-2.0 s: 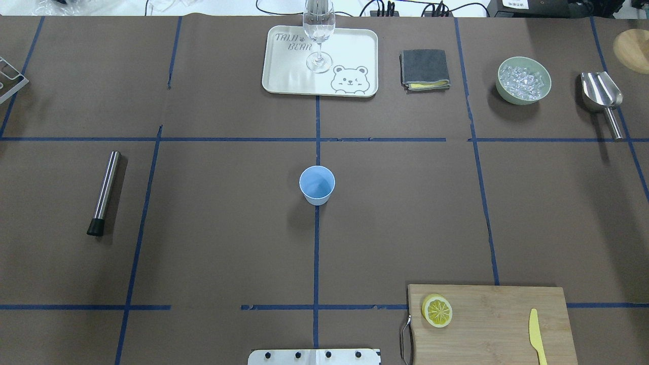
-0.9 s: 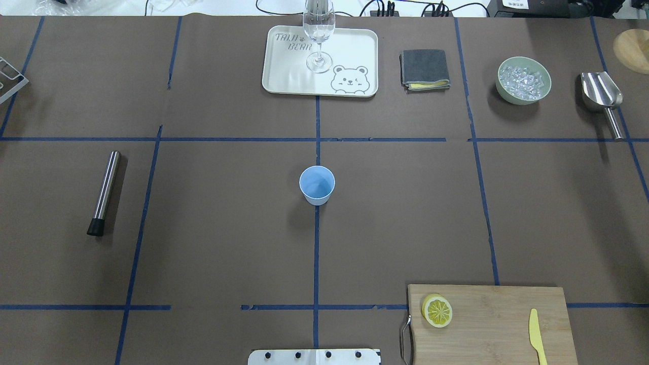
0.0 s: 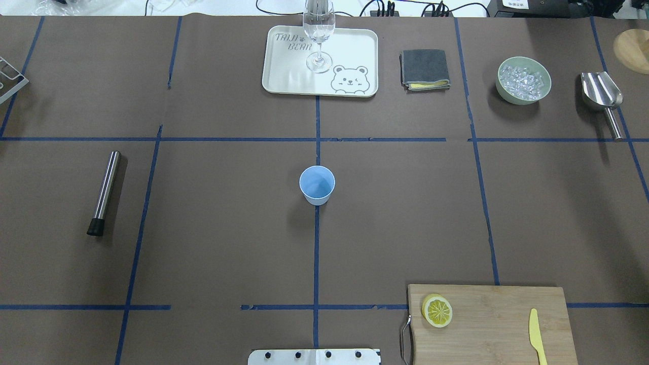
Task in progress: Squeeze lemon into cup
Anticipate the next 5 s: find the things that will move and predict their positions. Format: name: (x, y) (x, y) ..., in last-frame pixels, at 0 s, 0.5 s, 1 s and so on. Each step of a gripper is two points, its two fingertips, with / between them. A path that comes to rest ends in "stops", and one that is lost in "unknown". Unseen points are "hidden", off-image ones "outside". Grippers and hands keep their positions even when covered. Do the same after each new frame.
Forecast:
robot's right gripper: outside (605, 132)/(644, 125) (509, 189)/(548, 181) (449, 251)/(487, 241) (426, 286)/(467, 280) (414, 304)/(455, 297) (416, 306)/(457, 299) (420, 305)/(460, 299) (421, 305)/(458, 300) stops

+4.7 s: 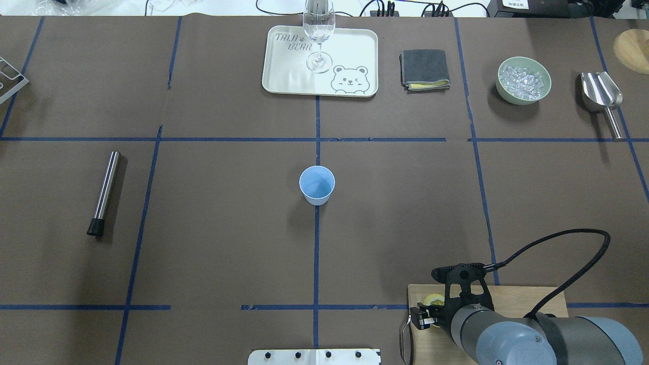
lemon slice: (438, 312) (438, 312) (438, 312) (438, 312) (438, 312) (438, 310) (440, 300) (441, 279) (406, 256) (369, 224) (338, 195)
robot's right gripper: (421, 307)/(456, 302) (421, 308)/(455, 303) (421, 308)/(455, 303) (424, 307)/(451, 303) (424, 307)/(451, 303) (423, 306)/(450, 302) (426, 298)/(453, 295) (429, 275)/(457, 274) (391, 250)/(421, 250) (353, 218)/(384, 219) (322, 187)/(352, 189)

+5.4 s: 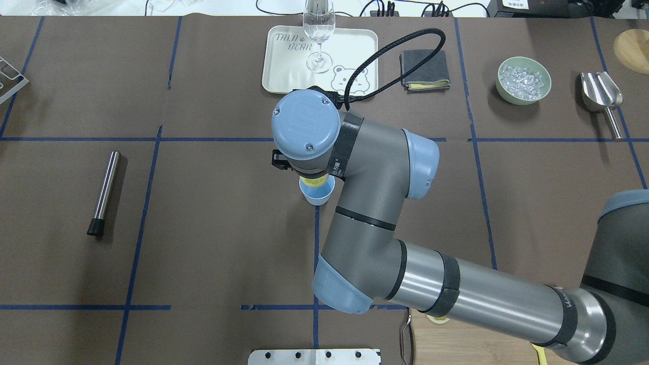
robot's left gripper: outside outside outside outside outside outside outside outside/(6, 128) (36, 138)/(66, 140) (87, 147)/(112, 149) (100, 151)/(125, 156)
robot's right gripper: (302, 170)/(330, 171) (303, 173)/(330, 174) (307, 180)/(332, 181) (303, 183)/(336, 183) (298, 180)/(338, 180) (360, 158)/(401, 150) (515, 122)/(550, 103) outside outside outside outside

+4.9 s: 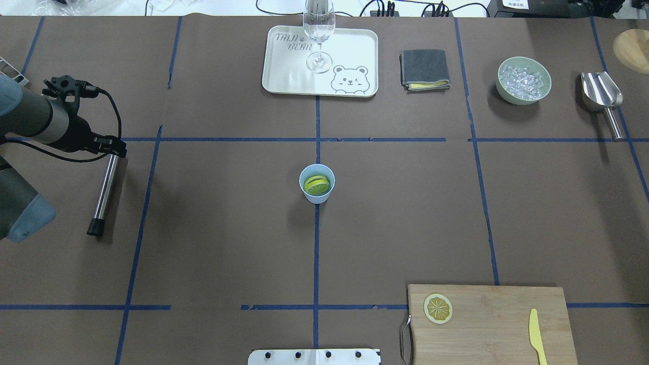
steel muddler with black tip: (104, 194) (104, 194) (104, 194) (104, 194) (104, 194) (104, 194) (103, 194) (101, 194) (102, 193) (106, 189) (122, 176)
robot's left gripper: (100, 150)/(125, 154) (99, 153)/(124, 158) (102, 157)/(125, 162) (102, 160)/(124, 165) (101, 162)/(122, 167) (102, 163)/(122, 167) (108, 164)/(120, 166) (109, 164)/(120, 166) (110, 163)/(120, 165) (114, 159)/(124, 161) (132, 142)/(142, 145)

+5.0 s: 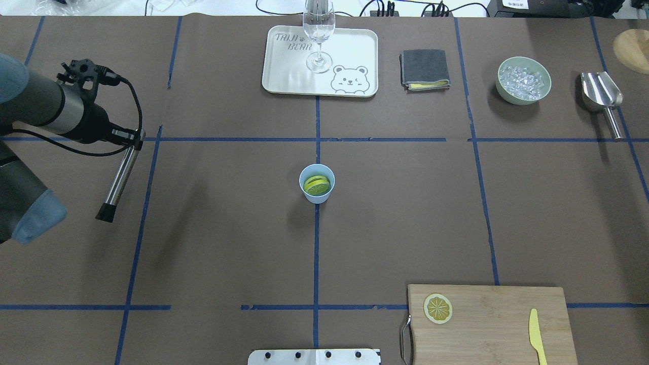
steel muddler with black tip: (122, 176) (162, 146) (200, 117) (240, 100) (308, 103) (306, 116) (310, 135) (311, 141) (312, 147) (328, 150) (366, 148)
robot's left gripper: (132, 142)/(142, 145) (175, 108)/(185, 112) (210, 77)/(218, 83) (243, 61)/(249, 70) (301, 68)/(309, 78) (298, 87)/(306, 98) (305, 109)/(312, 119) (306, 119)/(314, 128) (311, 129)/(319, 138) (310, 134)/(317, 142) (316, 140)/(317, 141)

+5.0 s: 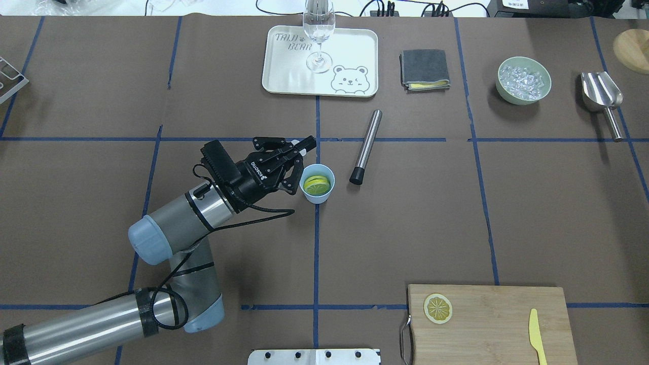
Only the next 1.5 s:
steel muddler with black tip: (366, 148) (383, 152) (391, 154) (398, 155)
robot's left gripper: (316, 140)/(317, 141) (322, 133)/(323, 134) (323, 107)/(344, 129) (292, 97)/(317, 122)

